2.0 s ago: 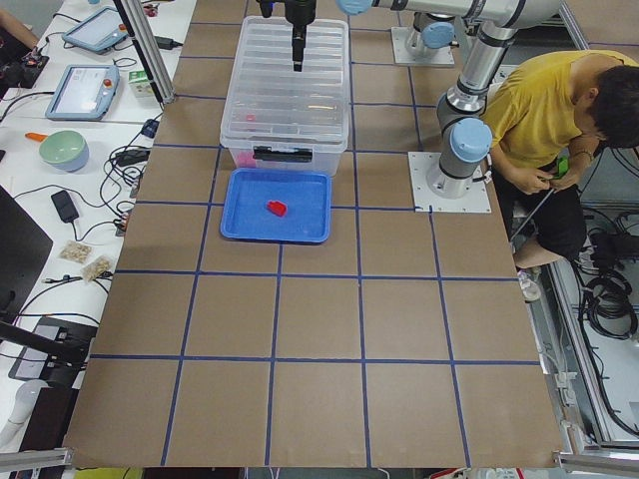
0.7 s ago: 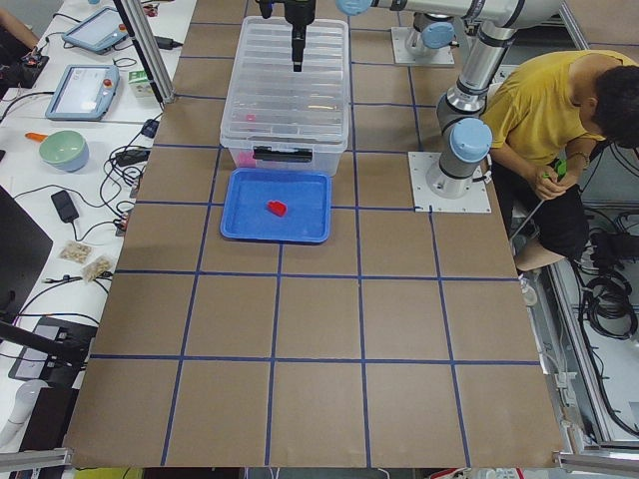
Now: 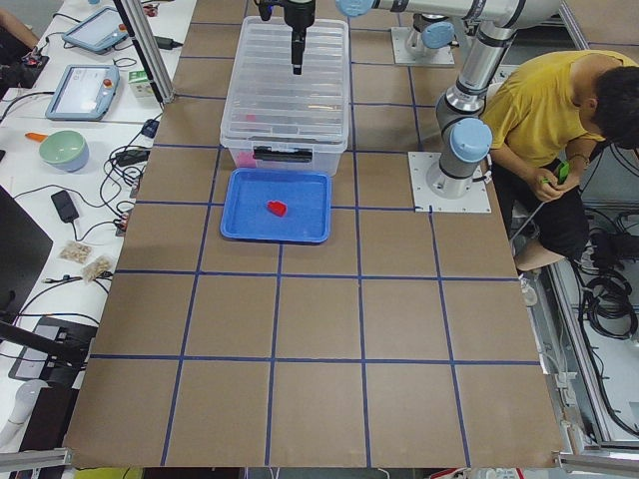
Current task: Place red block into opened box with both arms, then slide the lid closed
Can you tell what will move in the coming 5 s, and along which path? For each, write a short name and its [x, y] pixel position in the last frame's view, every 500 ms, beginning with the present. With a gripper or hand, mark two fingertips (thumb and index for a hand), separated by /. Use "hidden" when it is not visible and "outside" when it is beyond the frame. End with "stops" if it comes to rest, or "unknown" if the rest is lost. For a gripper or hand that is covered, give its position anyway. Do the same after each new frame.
red block: [277, 208] [277, 208] [277, 208] [277, 208] [277, 208] [277, 208] [277, 208] [277, 208] [277, 208] [277, 208] [270, 194]
clear ribbed plastic lid: [290, 78] [290, 78] [290, 77] [290, 68] [291, 60] [292, 52] [293, 46] [294, 43] stops
human hand on the left: [556, 181]/[560, 193] [557, 179]/[559, 195] [554, 182]/[554, 200] [548, 193]/[547, 203] [541, 199]/[540, 208] [533, 205]/[533, 213] [530, 208]/[530, 216] [538, 201]/[536, 209] [552, 179]/[549, 189] [565, 158]/[563, 170] [567, 157]/[564, 168]
robot's left gripper: [297, 75]/[300, 55] [297, 75]/[300, 55] [296, 76]/[299, 57] [292, 100]/[299, 79] [286, 145]/[297, 120] [276, 196]/[290, 171] [270, 211]/[285, 188] [268, 216]/[282, 194] [270, 218]/[284, 196] [276, 220]/[287, 198] [276, 214]/[280, 205]
robot's right gripper: [289, 16]/[293, 2] [289, 22]/[293, 9] [289, 23]/[293, 9] [289, 18]/[292, 5] [289, 12]/outside [289, 6]/outside [290, 0]/outside outside outside outside outside

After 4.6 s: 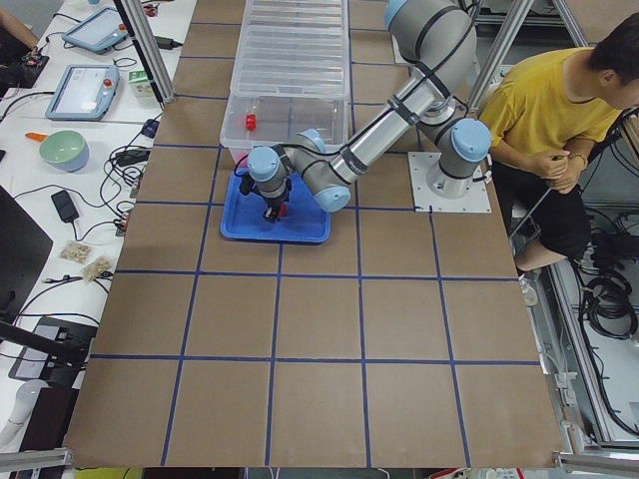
red block: [277, 208] [268, 191] [261, 174] [273, 153] [284, 132] [290, 127] [290, 135] [291, 141] hidden hidden hidden
human hand on the left: [568, 154]/[565, 166] [567, 157]/[564, 169] [566, 162]/[564, 173] [582, 187]/[581, 198] [598, 212]/[597, 223] outside outside outside outside outside outside
human hand on the right: [560, 176]/[550, 184] [559, 178]/[549, 187] [559, 181]/[548, 190] [573, 199]/[564, 208] [587, 216]/[581, 225] outside outside outside outside outside outside
robot's left gripper: [277, 219]/[287, 199] [274, 212]/[278, 203] [264, 179]/[269, 171] [277, 121]/[280, 112] [293, 124]/[295, 116] [297, 135]/[299, 127] [297, 143]/[299, 135] [298, 147]/[299, 139] [297, 149]/[298, 139] [289, 147]/[292, 129] [281, 115]/[283, 94]

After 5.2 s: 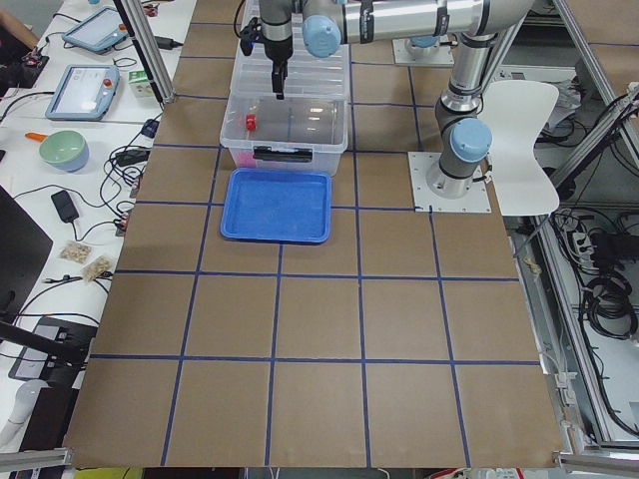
clear ribbed plastic lid: [294, 41] [294, 41] [294, 41] [294, 41] [294, 44] [293, 49] [292, 60] [291, 69] [290, 76] stops
robot's left gripper: [281, 99]/[284, 78] [290, 66]/[294, 48] [291, 70]/[294, 50] [291, 70]/[293, 50] [291, 70]/[293, 50] [291, 70]/[294, 50] [291, 70]/[294, 51] [292, 71]/[294, 51] [296, 74]/[298, 55] stops
robot's right gripper: outside outside outside outside outside [302, 2]/outside [299, 12]/[301, 0] [297, 23]/[300, 11] stops

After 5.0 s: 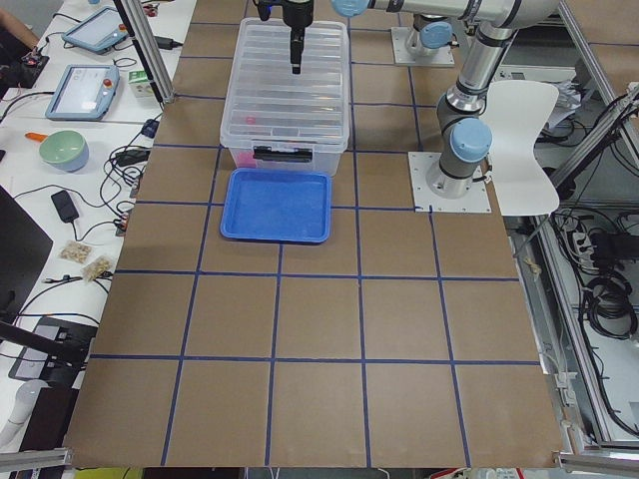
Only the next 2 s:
robot's right gripper: [296, 26]/[299, 13] [299, 10]/outside outside stops

